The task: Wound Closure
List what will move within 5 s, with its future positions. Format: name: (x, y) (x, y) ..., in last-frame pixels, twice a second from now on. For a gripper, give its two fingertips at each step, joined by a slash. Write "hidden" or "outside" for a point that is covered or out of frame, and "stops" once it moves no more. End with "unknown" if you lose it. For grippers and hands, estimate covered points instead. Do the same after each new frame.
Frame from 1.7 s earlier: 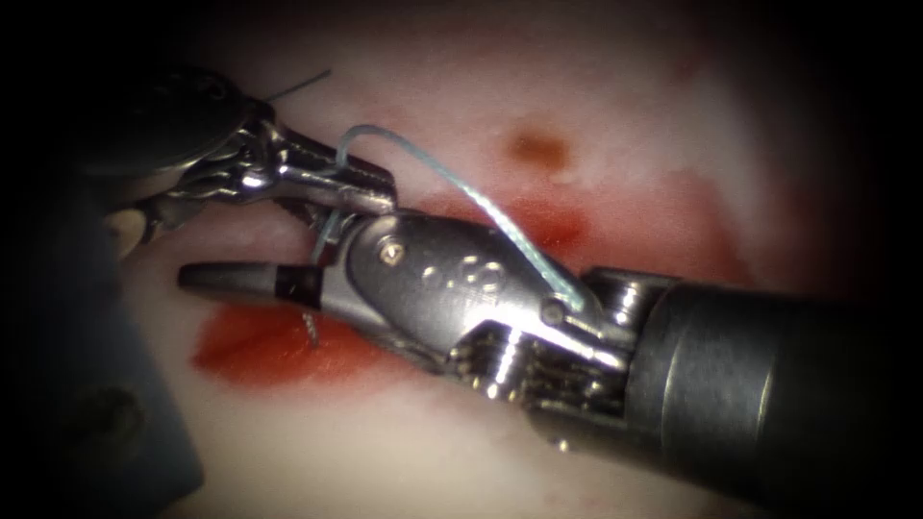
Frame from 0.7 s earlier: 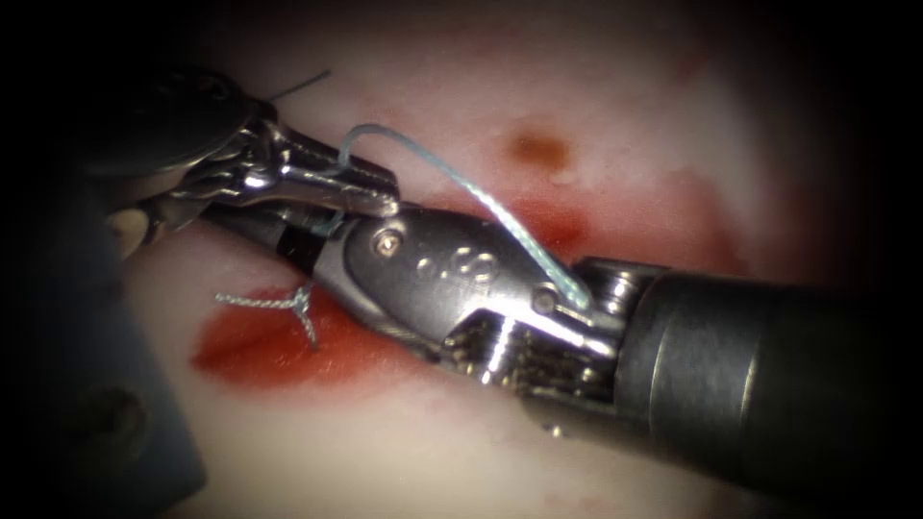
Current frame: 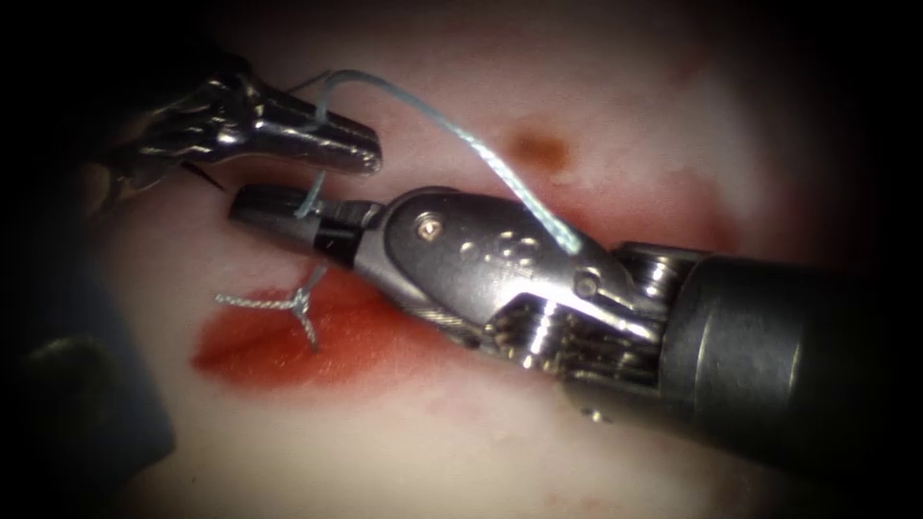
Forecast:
curved suture needle: (144, 173) (144, 173) (144, 173) (146, 174) (150, 176) (150, 176) (150, 175) (147, 173) (145, 170) (143, 161) (198, 180)
short teal thread piece: (421, 133) (306, 250) (201, 412) (225, 446) (221, 450) stops
long teal suture thread: (202, 141) (202, 141) (202, 141) (190, 128) (166, 101) (166, 101) (166, 101) hidden hidden hidden hidden
left gripper: (376, 140)/(378, 164) (262, 244)/(258, 268) (140, 431)/(131, 448) (119, 472)/(110, 483) (74, 354)/(68, 368) (115, 162)/(110, 174) (164, 188)/(155, 205) (188, 168)/(175, 199) (212, 149)/(194, 194) (222, 139)/(207, 181) (282, 166)/(273, 194)
right gripper: (239, 190)/(231, 211) (404, 147)/(394, 172) (506, 128)/(496, 152) (481, 138)/(471, 163) (453, 148)/(443, 174) (433, 157)/(423, 183) (418, 162)/(407, 188) (408, 167)/(397, 194) (398, 172)/(387, 199) (390, 176)/(378, 203) (429, 160)/(418, 187)

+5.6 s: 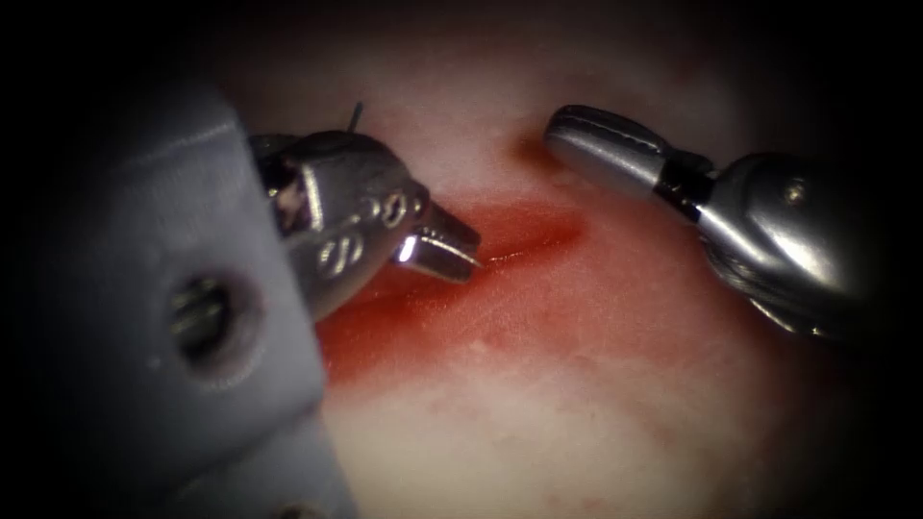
curved suture needle: (368, 274) (374, 319) (380, 364) (382, 382) (382, 382) (393, 387) (400, 385) (403, 385) (405, 386) (407, 388) (403, 345)
short teal thread piece: hidden hidden (236, 456) (240, 456) (247, 457) (248, 457) (254, 458) stops
long teal suture thread: (343, 151) (451, 223) (560, 296) (603, 324) (603, 324) (603, 324) (603, 324) (603, 324) (603, 324) (603, 324) (604, 337)
left gripper: (479, 239)/(470, 272) (374, 243)/(387, 308) (270, 247)/(303, 343) (240, 307)/(305, 378) (260, 404)/(365, 411) (332, 422)/(374, 420) (360, 398)/(405, 412) (399, 359)/(434, 399) (447, 318)/(460, 385) (495, 277)/(486, 372) (459, 241)/(457, 299)
right gripper: (557, 110)/(547, 136) (545, 116)/(535, 141) (533, 122)/(523, 146) (526, 125)/(516, 150) (524, 127)/(514, 152) (509, 132)/(499, 158) (500, 134)/(489, 160) (494, 136)/(483, 162) (489, 139)/(477, 166) (483, 141)/(472, 169) (495, 131)/(476, 173)

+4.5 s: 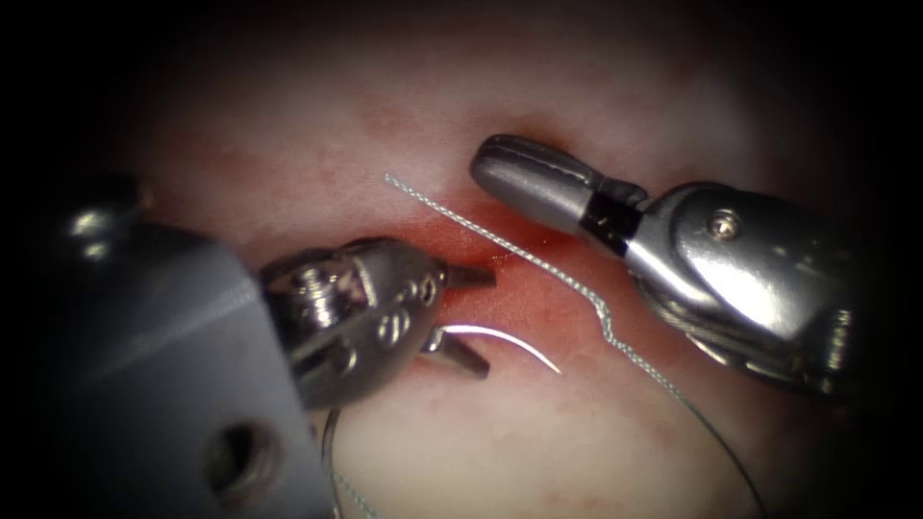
curved suture needle: (407, 388) (403, 345) (400, 301) (411, 263) (424, 227) (430, 206) (422, 209) (414, 213) (376, 185) (380, 176) (394, 179)
long teal suture thread: (603, 324) (604, 337) (605, 351) (601, 353) (595, 353) (589, 353) (584, 353) (578, 353) (496, 296) (441, 247) (479, 238)
left gripper: (495, 277)/(486, 372) (459, 241)/(457, 299) (424, 205)/(427, 226) (437, 158)/(443, 176) (462, 108)/(470, 132) (476, 84)/(483, 110) (472, 98)/(477, 122) (468, 112)/(470, 135) (411, 140)/(412, 138) (402, 166)/(404, 157) (423, 163)/(427, 155)
right gripper: (483, 141)/(472, 169) (495, 131)/(476, 173) (507, 122)/(481, 178) (489, 150)/(452, 211) (464, 189)/(416, 251) (444, 216)/(391, 280) (433, 225)/(383, 293) (422, 235)/(375, 306) (429, 185)/(376, 330) (387, 146)/(324, 308) (304, 209)/(279, 276)

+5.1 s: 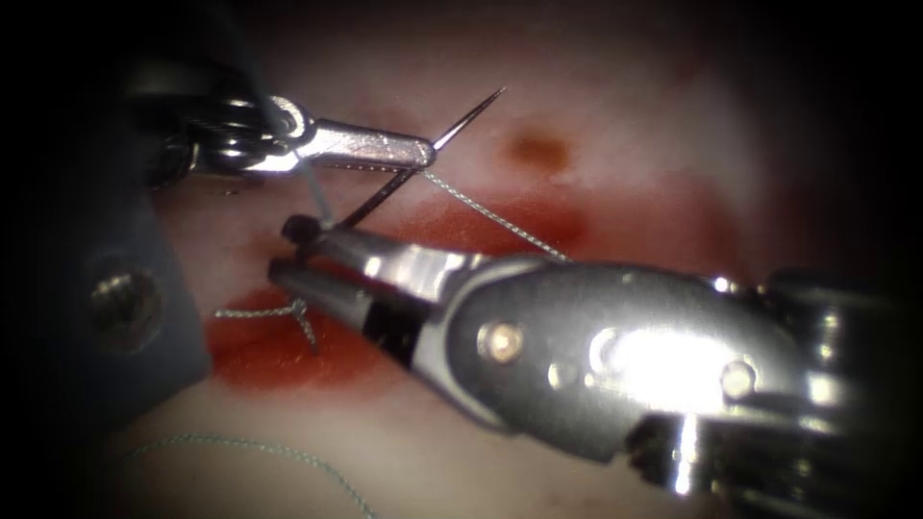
curved suture needle: (397, 180) (417, 175) (501, 222) (503, 313) (463, 332) (449, 282) (441, 219) (434, 157) (438, 98) (421, 115) (440, 124)
long teal suture thread: (490, 238) (511, 248) (565, 339) (595, 368) (604, 364) (593, 370) (576, 379) (560, 388) (547, 395) stops
left gripper: (428, 161)/(433, 153) (315, 104)/(317, 78) (233, 162)/(181, 39) (307, 264)/(226, 73) (417, 262)/(365, 143) (414, 212)/(387, 148) (384, 157)/(378, 135) (354, 102)/(368, 122) (346, 59)/(373, 84) (329, 71)/(356, 99) (349, 82)/(378, 108)
right gripper: (286, 226)/(271, 270) (320, 230)/(308, 278) (532, 283)/(543, 333) (571, 364)/(593, 410) (515, 378)/(540, 423) (546, 300)/(549, 337) (599, 203)/(575, 230) (651, 106)/(602, 124) (545, 123)/(469, 123) (564, 136)/(496, 120) (539, 104)/(508, 91)

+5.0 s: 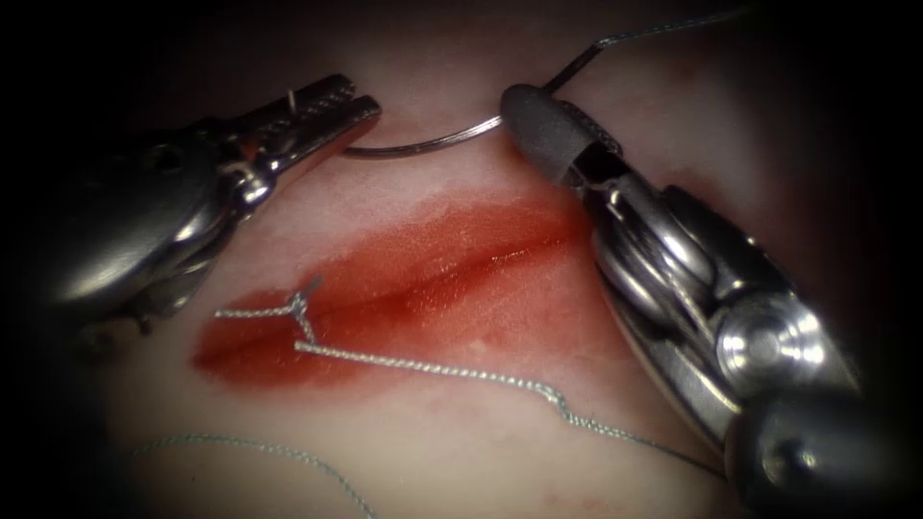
curved suture needle: (440, 124) (449, 129) (452, 133) (479, 137) (637, 141) (670, 132) (609, 120) (536, 109) (539, 86) (565, 66) (565, 61)
long teal suture thread: (551, 392) (551, 392) (551, 392) (551, 392) (551, 414) hidden hidden (750, 228) (750, 182) (746, 134) (738, 121)
left gripper: (349, 82)/(378, 108) (358, 88)/(386, 114) (360, 94)/(388, 120) (304, 95)/(411, 175) (317, 132)/(361, 168) (320, 126)/(339, 247) (351, 136)/(365, 290) (393, 155)/(397, 316) (440, 165)/(439, 322) (476, 232)/(476, 304) (489, 282)/(492, 300)
right gripper: (539, 104)/(508, 91) (523, 91)/(500, 82) (515, 80)/(505, 74) (540, 77)/(535, 72) (699, 90)/(696, 99) (729, 67)/(722, 82) (655, 43)/(644, 66) (568, 22)/(553, 55) (558, 5)/(541, 36) (583, 0)/(566, 16) (583, 0)/(568, 10)

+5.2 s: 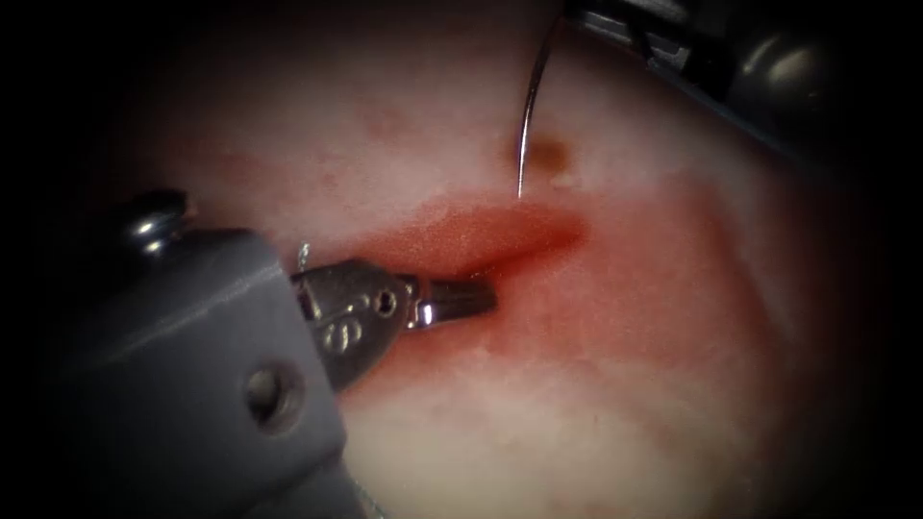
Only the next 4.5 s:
curved suture needle: (562, 62) (513, 89) (487, 123) (473, 152) (483, 147) (502, 115) (501, 126) (501, 137) (497, 163) (493, 192)
long teal suture thread: (736, 120) (728, 231) (701, 281) (694, 312) (704, 311) (719, 277) (711, 295) (703, 313) (699, 342) (699, 372)
left gripper: (492, 287)/(495, 304) (503, 307)/(506, 321) stops
right gripper: (580, 0)/(565, 10) (503, 4)/(493, 37) (464, 33)/(459, 69) (439, 71)/(437, 108) (457, 69)/(455, 105) (482, 34)/(477, 72) (481, 48)/(477, 84) (480, 61)/(476, 97) (470, 93)/(468, 129) (457, 128)/(457, 164)

